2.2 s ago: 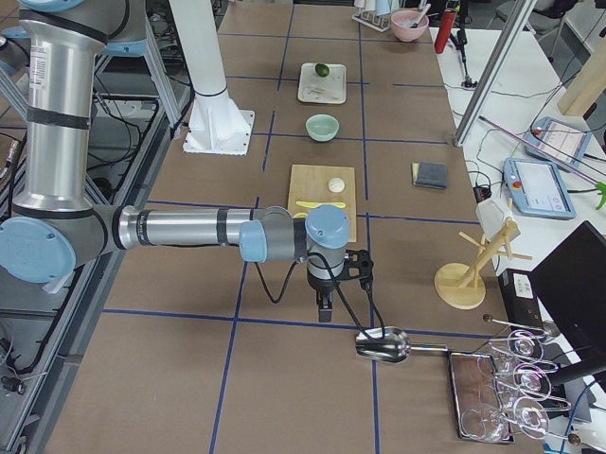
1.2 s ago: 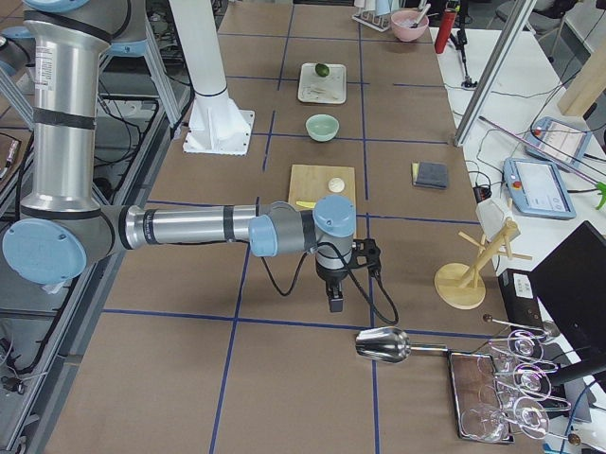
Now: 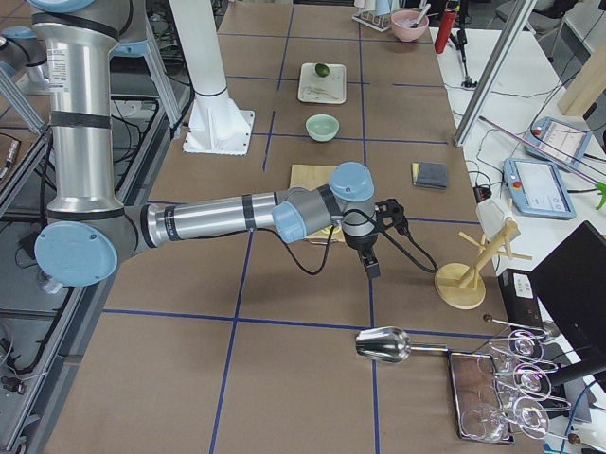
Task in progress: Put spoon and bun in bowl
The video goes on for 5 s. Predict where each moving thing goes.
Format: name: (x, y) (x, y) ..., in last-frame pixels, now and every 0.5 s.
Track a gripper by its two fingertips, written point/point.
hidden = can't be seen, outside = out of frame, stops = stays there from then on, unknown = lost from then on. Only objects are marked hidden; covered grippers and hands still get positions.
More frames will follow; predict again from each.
white spoon: (319, 91) (319, 91) (319, 91) (319, 91) (319, 91) (319, 91) (320, 91) (325, 92) (330, 94) (333, 100) (331, 119)
left gripper: outside outside (347, 60)/(358, 53) (335, 82)/(344, 74) (329, 94)/(337, 86) (329, 95)/(334, 89) (330, 97)/(333, 92) (335, 97)/(338, 93) (341, 97)/(342, 93) (344, 103)/(345, 99) (340, 119)/(342, 114)

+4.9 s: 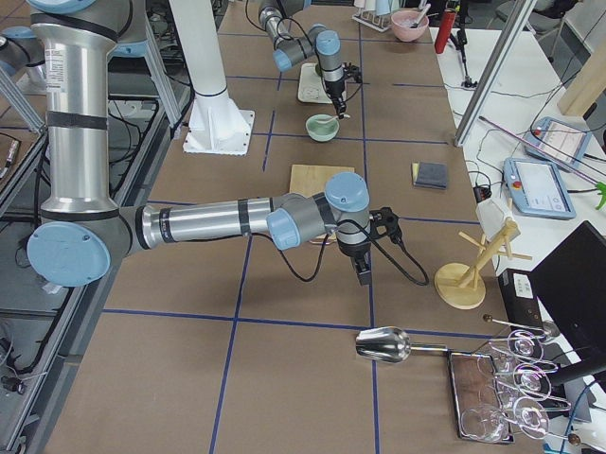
right gripper: (365, 285)/(365, 279) (366, 284)/(365, 279) (366, 283)/(365, 278) (366, 256)/(365, 251) (366, 229)/(365, 223) (357, 206)/(356, 201) (342, 187)/(342, 182) (332, 184)/(332, 179) (333, 183)/(333, 178) (334, 182)/(334, 177) (336, 179)/(336, 174)
left gripper: (341, 119)/(343, 114) (335, 119)/(336, 114) (329, 118)/(330, 114) outside outside outside outside outside outside outside outside

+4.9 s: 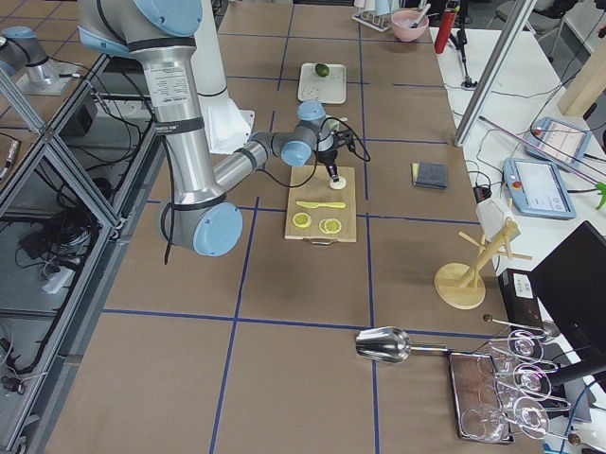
white round bun: (337, 183) (339, 157) (330, 145) (321, 132) stops
right gripper: (335, 182)/(335, 177) (337, 156)/(337, 151) (329, 141)/(328, 137) (321, 127)/(320, 123) (346, 139)/(346, 134) (378, 160)/(381, 154) (392, 236)/(400, 230) (353, 313)/(359, 309) (348, 315)/(354, 311) (343, 318)/(348, 313) (339, 320)/(344, 314)

